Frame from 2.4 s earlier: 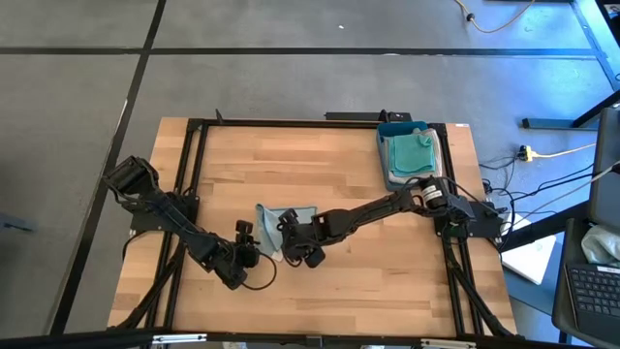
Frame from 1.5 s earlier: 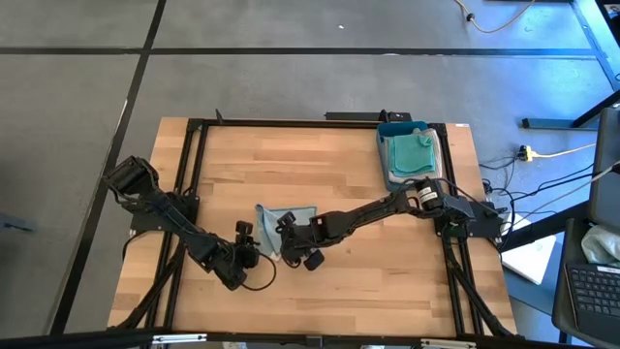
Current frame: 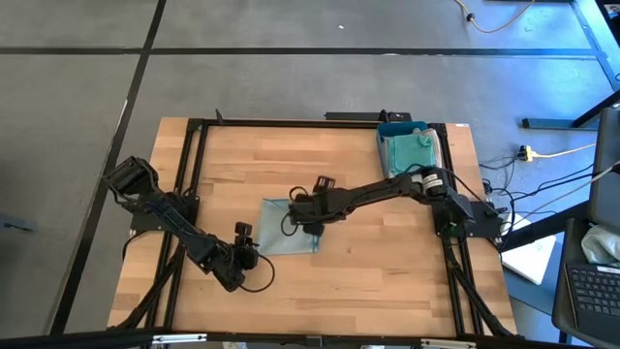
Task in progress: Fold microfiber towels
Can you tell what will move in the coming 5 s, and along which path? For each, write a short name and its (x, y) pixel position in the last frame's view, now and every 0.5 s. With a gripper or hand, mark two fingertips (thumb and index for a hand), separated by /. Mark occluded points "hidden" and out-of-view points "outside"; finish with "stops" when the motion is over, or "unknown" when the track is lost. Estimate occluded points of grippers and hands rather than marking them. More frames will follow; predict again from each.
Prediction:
robot's left gripper: (258, 247)/(257, 255) (258, 247)/(257, 255) (258, 248)/(257, 256) (258, 249)/(257, 257) (265, 256)/(264, 265) (273, 265)/(270, 273) (272, 253)/(269, 261) (263, 247)/(261, 255) (264, 240)/(262, 248) (256, 233)/(254, 240) (260, 234)/(258, 242)
robot's right gripper: (312, 208)/(315, 195) (315, 205)/(322, 189) (295, 256)/(295, 239) (297, 254)/(296, 239) (296, 256)/(293, 244) (295, 259)/(293, 248) (299, 259)/(296, 248) (302, 257)/(301, 246) (300, 254)/(300, 250) (299, 253)/(299, 253) (294, 254)/(294, 254)

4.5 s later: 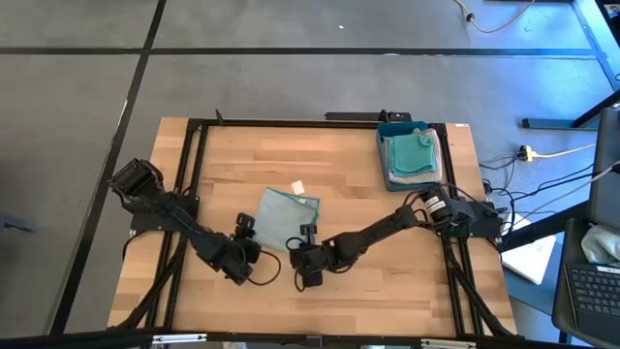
light blue microfiber towel: (286, 221) (286, 221) (289, 218) (312, 205) (333, 191) (348, 173) (363, 155) (378, 142) (390, 147) (398, 152) (400, 153)
human hand: outside outside outside outside outside outside outside (347, 345)/(345, 335) (369, 343)/(364, 333) (379, 339)/(370, 331) (378, 339)/(370, 331)
robot's left gripper: (256, 233)/(254, 240) (260, 234)/(258, 242) (260, 234)/(260, 235) (294, 213)/(294, 213) (335, 182)/(335, 182) (363, 155)/(363, 155) (369, 137)/(369, 137) (374, 129)/(374, 129) (395, 132)/(395, 132) (401, 132)/(401, 132) (401, 127)/(401, 127)
robot's right gripper: (299, 253)/(299, 253) (294, 254)/(294, 254) (291, 251)/(291, 251) (316, 220)/(316, 220) (347, 192)/(347, 192) (366, 175)/(366, 175) (372, 153)/(372, 152) (381, 149)/(382, 149) (405, 154)/(405, 154) (429, 163)/(429, 162) (407, 166)/(407, 166)

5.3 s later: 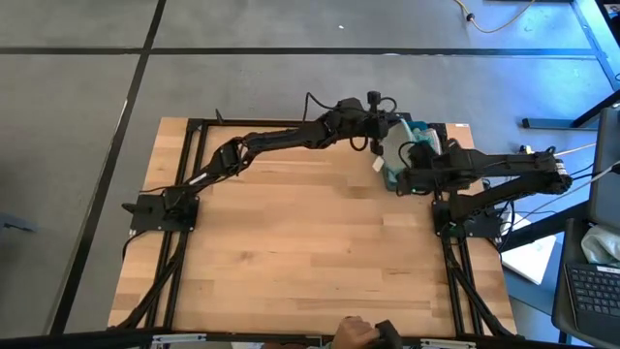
human hand: (378, 334)/(370, 326) (378, 331)/(372, 321) (370, 336)/(368, 325) outside (325, 344)/(332, 334) outside outside outside outside outside outside
robot's left gripper: (402, 119)/(402, 119) (399, 123)/(399, 123) (394, 109)/(395, 117) (392, 125)/(393, 134) (376, 118)/(376, 128) (356, 128)/(355, 136) (335, 138)/(334, 146) (314, 147)/(314, 155) (311, 150)/(310, 158) stops
robot's right gripper: (416, 160)/(417, 159) (417, 160)/(418, 160) (421, 158)/(422, 157) (429, 170)/(431, 169) (426, 161)/(434, 157) (420, 154)/(428, 150) (411, 152)/(426, 146) (406, 144)/(418, 141) (410, 152)/(420, 149) (411, 146)/(417, 144) (416, 145)/(416, 145)

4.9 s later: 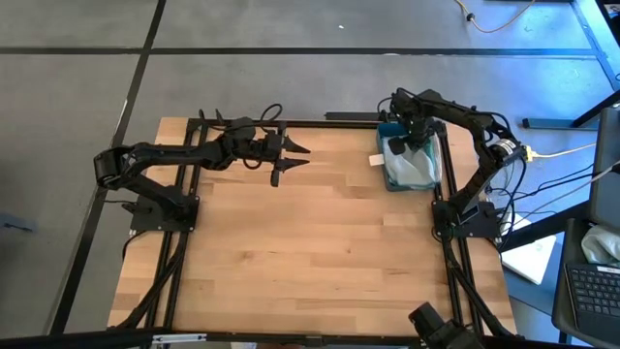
robot's left gripper: (310, 153)/(309, 161) (310, 153)/(309, 161) (310, 153)/(309, 162) (305, 152)/(305, 160) (263, 143)/(264, 151) (240, 157)/(242, 165) (245, 174)/(245, 182) (246, 181)/(247, 189) stops
robot's right gripper: (416, 152)/(416, 152) (416, 124)/(416, 124) (417, 133)/(423, 131) (391, 118)/(402, 111) (379, 147)/(383, 140) (394, 173)/(394, 169) (389, 188)/(389, 186) stops

